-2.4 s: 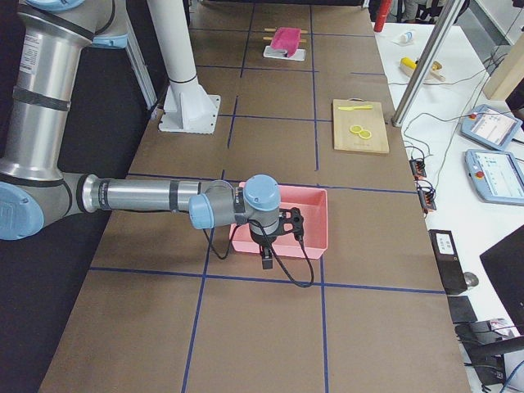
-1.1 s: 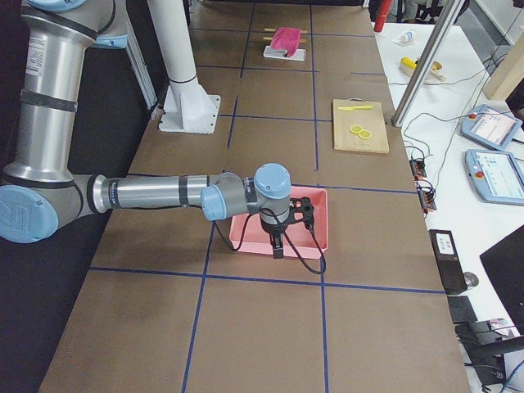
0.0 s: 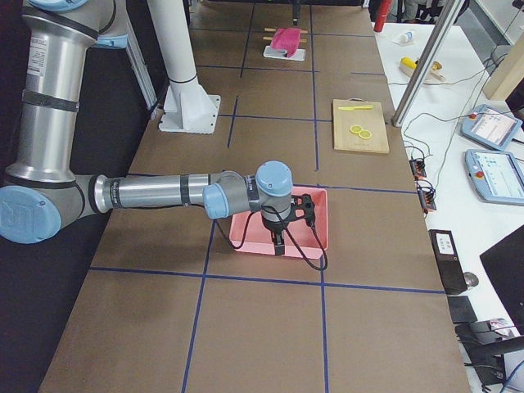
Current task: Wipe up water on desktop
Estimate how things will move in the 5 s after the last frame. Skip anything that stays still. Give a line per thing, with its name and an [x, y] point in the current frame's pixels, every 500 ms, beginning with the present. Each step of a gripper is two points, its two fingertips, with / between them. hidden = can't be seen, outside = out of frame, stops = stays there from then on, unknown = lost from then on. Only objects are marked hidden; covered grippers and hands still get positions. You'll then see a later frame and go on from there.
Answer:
pink cloth: [286, 40] [286, 40] [286, 40] [286, 40] [288, 39] [289, 38] [289, 44] [289, 52] [288, 60] [290, 64] [289, 69]
robot's left gripper: [296, 21]/[294, 27] [292, 25]/[290, 33] [292, 30]/[291, 33] [292, 31]/[291, 31] [291, 29]/[291, 29] [291, 25]/[291, 25] [299, 26]/[299, 26] [297, 39]/[298, 39] [291, 47]/[292, 47] [288, 51]/[289, 51] [296, 56]/[297, 56]
robot's right gripper: [274, 225]/[278, 250] [274, 225]/[278, 251] [274, 225]/[278, 251] [274, 225]/[278, 251] [274, 225]/[278, 250] [276, 221]/[280, 247] [285, 197]/[294, 220] [290, 162]/[306, 180] [289, 130]/[306, 143] [281, 94]/[299, 104] [268, 78]/[286, 88]

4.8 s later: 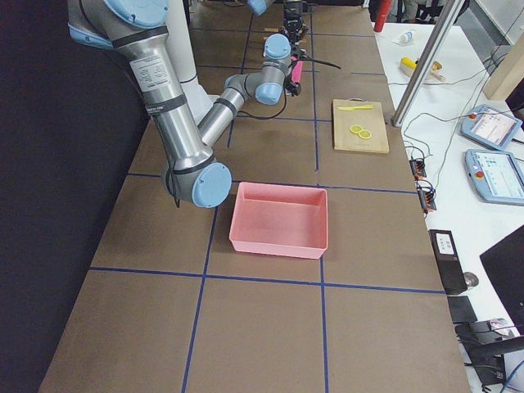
pink cloth: [291, 66] [287, 72] [283, 77] [282, 78] [282, 77] [283, 80] [285, 92] [288, 104] [291, 116] [291, 123] [289, 127]
robot's left gripper: [293, 54]/[294, 54] [293, 59]/[293, 59] [286, 62]/[286, 62] [285, 62]/[286, 62] [285, 61]/[285, 61] [284, 60]/[286, 60] [278, 56]/[291, 55] [283, 49]/[292, 50] [291, 41]/[291, 47] [295, 23]/[290, 31] [289, 1]/[286, 9]
robot's right gripper: [274, 83]/[292, 93] [265, 76]/[283, 84] [265, 75]/[282, 83] [267, 79]/[279, 84] [272, 80]/[272, 80] [272, 80]/[272, 80] [276, 84]/[276, 84] [284, 99]/[285, 99] [288, 108]/[288, 108] [286, 116]/[286, 116] [285, 118]/[285, 118]

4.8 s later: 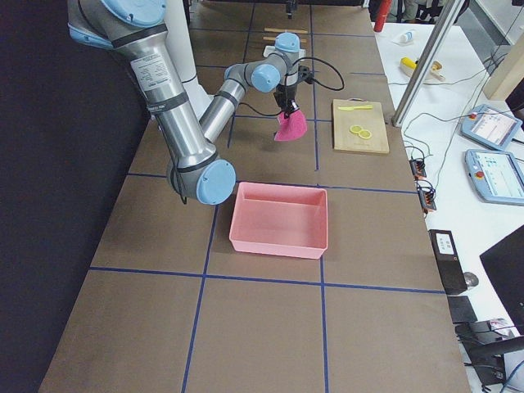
pink cloth: [291, 126] [288, 128] [283, 129] [278, 128] [275, 123] [276, 115] [275, 132] [274, 148] [274, 160] [277, 147] [281, 134]
robot's left gripper: [293, 11]/[289, 19] outside/[281, 2] stops
robot's right gripper: [285, 118]/[285, 118] [284, 118]/[284, 119] [273, 129]/[273, 129] [268, 134]/[268, 134] [273, 111]/[274, 111] [273, 108]/[273, 108] [273, 134]/[273, 134] [267, 165]/[267, 166] [269, 160]/[269, 160] [275, 123]/[275, 123] [277, 112]/[277, 112]

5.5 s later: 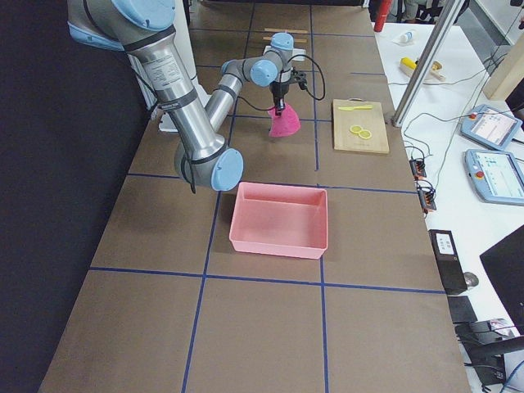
pink cloth: [284, 121] [294, 141] [298, 163] [289, 189] [280, 215] [275, 228] stops
robot's right gripper: [277, 115]/[278, 115] [293, 127]/[293, 127] [290, 155]/[290, 155] [282, 183]/[282, 184] [281, 195]/[282, 199] [279, 196]/[281, 216] [268, 224]/[269, 250] [260, 242]/[260, 268] [261, 239]/[260, 266] stops

